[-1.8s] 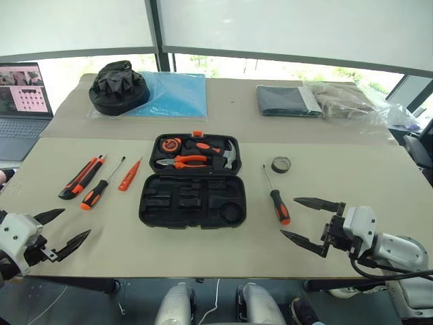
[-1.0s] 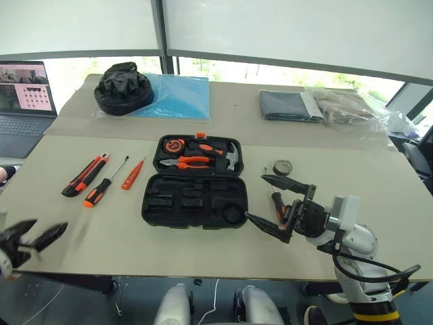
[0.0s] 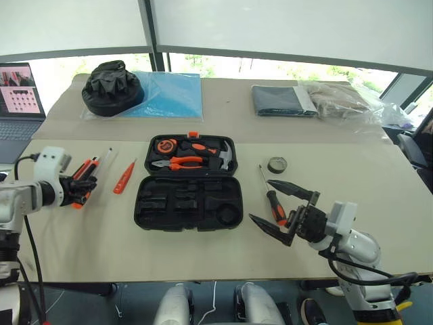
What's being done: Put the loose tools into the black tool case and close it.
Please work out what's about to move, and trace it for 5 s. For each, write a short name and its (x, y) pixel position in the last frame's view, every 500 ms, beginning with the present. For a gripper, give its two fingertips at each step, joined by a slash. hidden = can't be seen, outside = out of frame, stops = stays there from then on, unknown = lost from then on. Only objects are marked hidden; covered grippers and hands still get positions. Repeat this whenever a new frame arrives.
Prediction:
black and orange flathead screwdriver: (89, 183) (131, 185) (173, 187) (184, 180) (183, 177) (179, 179) (178, 180) (180, 181) (183, 182) (182, 184) (178, 185)
left gripper: (95, 179)/(97, 185) (132, 182)/(134, 187) (169, 184)/(171, 189) (181, 178)/(182, 183) (180, 176)/(181, 180) (176, 177)/(176, 182) (177, 164)/(179, 175) (183, 170)/(184, 177) (184, 175)/(187, 183) (149, 180)/(154, 206) (142, 192)/(144, 227)
right gripper: (267, 181)/(249, 214) (276, 182)/(257, 214) (284, 183)/(264, 214) (283, 185)/(264, 217) (281, 187)/(262, 219) (280, 187)/(261, 219) (280, 188)/(261, 218) (279, 186)/(259, 217) (291, 187)/(270, 215) (329, 211)/(302, 231) (323, 201)/(298, 216)

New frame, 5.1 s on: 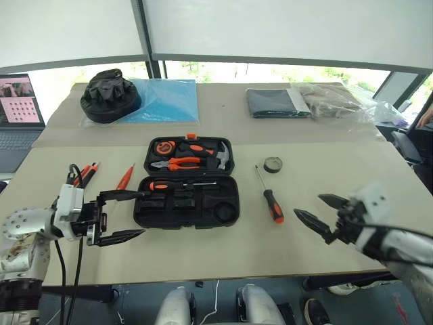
black and orange Phillips screwdriver: (271, 198) (275, 200) (249, 196) (222, 192) (205, 190) (205, 191) (203, 192) (203, 192) (203, 192) (201, 193) (200, 194)
orange and black utility knife: (76, 184) (77, 183) (75, 184) (73, 184) (72, 185) (71, 185) (69, 187) stops
left gripper: (145, 194)/(145, 230) (147, 200)/(150, 236) (137, 203)/(145, 236) (127, 206)/(140, 237) (120, 207)/(137, 237) (120, 205)/(137, 234) (122, 202)/(139, 230) (123, 203)/(139, 230) stops
right gripper: (318, 196)/(294, 210) (269, 195)/(265, 204) (244, 191)/(241, 200) (219, 188)/(217, 196) (202, 186)/(202, 193) (196, 175)/(198, 192) (196, 178)/(198, 187) (196, 185)/(197, 189) (194, 184)/(195, 189) (192, 186)/(193, 190) (190, 188)/(191, 192)

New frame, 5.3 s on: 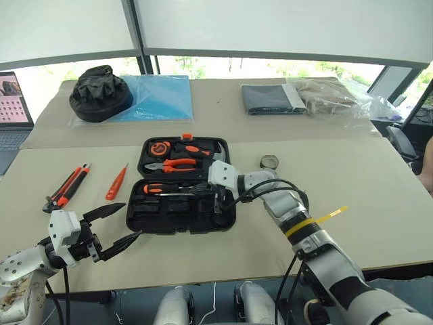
black and orange Phillips screwdriver: (199, 195) (201, 195) (204, 195) (206, 195) stops
orange voltage tester pen: (116, 184) (118, 184) (120, 183) (121, 182) (120, 181) (124, 175) (139, 173) (166, 203) stops
orange and black utility knife: (67, 188) (68, 187) (70, 187) (71, 186) (72, 184) (75, 183) (76, 182) (76, 182) (75, 182) hidden hidden
left gripper: (126, 204)/(142, 231) (85, 220)/(108, 237) (33, 240)/(66, 245) (47, 223)/(78, 223) (104, 181)/(120, 184) (123, 173)/(127, 178) (137, 171)/(139, 178) (167, 197)/(165, 206) (165, 194)/(164, 204) (171, 190)/(166, 208) (173, 186)/(170, 201)
right gripper: (189, 189)/(190, 193) (210, 184)/(207, 198) (236, 178)/(228, 205) (247, 160)/(235, 194) (240, 149)/(226, 186) (236, 161)/(224, 196) (229, 178)/(220, 212) (221, 183)/(213, 217) (219, 183)/(211, 216) stops

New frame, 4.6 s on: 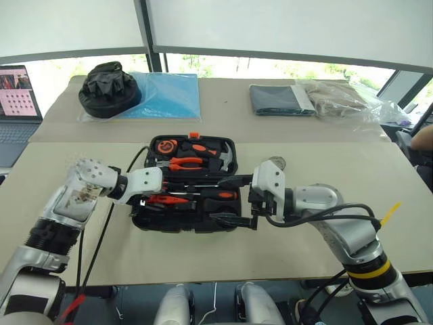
orange and black utility knife: hidden (76, 182) (76, 182) (75, 183) (73, 184) (71, 185) (69, 185) (73, 183) (122, 192) (164, 208) (175, 216)
left gripper: (172, 188)/(167, 209) (174, 185)/(170, 199) (175, 190)/(173, 196) (175, 195)/(173, 199) (155, 194)/(158, 197) (109, 188)/(123, 192) (63, 183)/(88, 186) (69, 181)/(87, 185) (119, 186)/(126, 197) (160, 199)/(161, 217) (172, 206)/(171, 225)
right gripper: (218, 183)/(209, 215) (217, 185)/(209, 217) (217, 186)/(208, 218) (217, 186)/(208, 218) (218, 181)/(208, 214) (222, 171)/(210, 205) (225, 160)/(212, 196) (228, 156)/(214, 192) (237, 164)/(225, 200) (243, 180)/(234, 216) (244, 189)/(235, 224)

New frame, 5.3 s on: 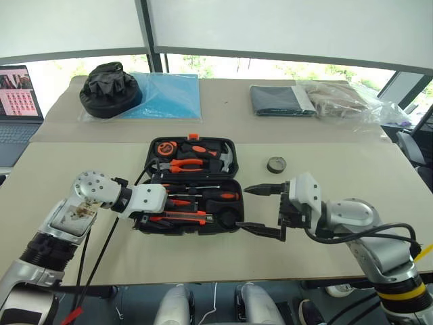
orange and black utility knife: (179, 217) (181, 222) (183, 222) (184, 222) (184, 223) (182, 224) (177, 224) (180, 227) (177, 225) (179, 224) (181, 223)
roll of black tape: (277, 165) (277, 165) (277, 165) (277, 166) (277, 167) (276, 166) (269, 162) (279, 161) (265, 165) (234, 195) (231, 217)
left gripper: (175, 207)/(174, 226) (189, 193)/(183, 227) (189, 215)/(186, 219) (190, 215)/(188, 219) (185, 209)/(185, 214) (157, 174)/(163, 189) (143, 175)/(152, 201) (148, 172)/(159, 198) (154, 181)/(161, 214) (147, 203)/(150, 238) (133, 202)/(140, 232)
right gripper: (244, 190)/(235, 224) (244, 183)/(234, 215) (242, 180)/(231, 211) (241, 181)/(231, 211) (253, 181)/(241, 210) (300, 176)/(282, 199) (306, 150)/(288, 173) (275, 160)/(270, 179) (264, 165)/(260, 172) (235, 198)/(232, 207) (232, 211)/(232, 224)

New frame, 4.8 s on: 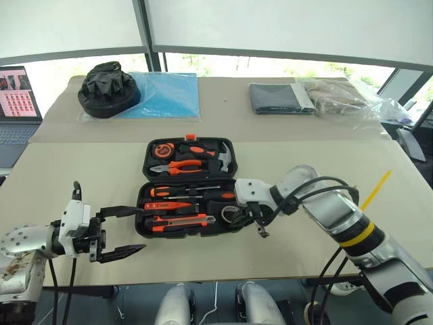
black tool case: (190, 188) (191, 190) (189, 191) (197, 192) (210, 209) (209, 210) (208, 210) (209, 210) (208, 207) (210, 199) (210, 219)
black and orange flathead screwdriver: (179, 190) (180, 191) (178, 193) (186, 194) (197, 210) (197, 212) (196, 212) (196, 211) (196, 209) (197, 206) hidden
black and orange Phillips screwdriver: (208, 196) (209, 198) (208, 199) (215, 202) (229, 218) (229, 220) (227, 220) (227, 219) (227, 217) (228, 213) hidden
orange voltage tester pen: (168, 206) (169, 207) (166, 209) (175, 209) (187, 227) (186, 229) (184, 229) (185, 227) (185, 224) (186, 222) hidden
orange and black utility knife: (181, 223) (181, 224) (179, 225) (186, 227) (200, 247) (198, 248) (196, 249) (197, 247) (197, 244) (199, 241) hidden
roll of black tape: (231, 215) (231, 219) (229, 221) (236, 224) (254, 243) (253, 245) (251, 246) (251, 245) (250, 242) (253, 237) hidden
left gripper: (143, 210)/(146, 245) (117, 190)/(132, 212) (132, 184)/(134, 186) (154, 181)/(154, 184) (165, 199)/(165, 203) (147, 196)/(153, 202) (158, 184)/(160, 188) (164, 180)/(165, 185) (164, 178)/(166, 183) (157, 178)/(159, 182) (136, 198)/(147, 213)
right gripper: (232, 216)/(229, 227) (231, 204)/(236, 221) (244, 182)/(243, 185) (239, 183)/(239, 186) (252, 196)/(252, 200) (265, 192)/(261, 200) (254, 184)/(252, 190) (251, 181)/(250, 187) (250, 179)/(249, 185) (260, 176)/(259, 180) (278, 188)/(269, 205)

